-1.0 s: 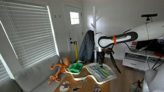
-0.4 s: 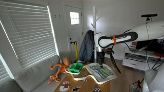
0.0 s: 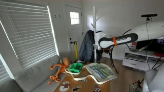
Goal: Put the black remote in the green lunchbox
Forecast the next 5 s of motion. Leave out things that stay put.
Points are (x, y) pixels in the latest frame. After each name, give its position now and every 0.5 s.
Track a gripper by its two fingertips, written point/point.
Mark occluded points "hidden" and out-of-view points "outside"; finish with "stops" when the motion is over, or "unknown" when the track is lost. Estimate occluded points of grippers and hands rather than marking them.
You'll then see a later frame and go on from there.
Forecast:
gripper: (101, 59)/(99, 63) (99, 52)/(97, 56) (98, 52)/(96, 56) (97, 52)/(96, 56) (91, 52)/(92, 55) (85, 57)/(86, 60) (83, 58)/(84, 61) (82, 61)/(82, 64) (81, 62)/(81, 64) (80, 60)/(81, 62) (79, 59)/(80, 61)

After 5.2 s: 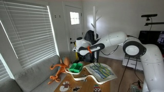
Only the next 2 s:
black remote: (79, 61) (79, 61) (79, 63) (79, 65) (79, 66)
gripper: (80, 59)/(81, 61) (80, 59)/(83, 60) (80, 61)/(82, 62) (79, 63)/(81, 64) (79, 64)/(81, 65)

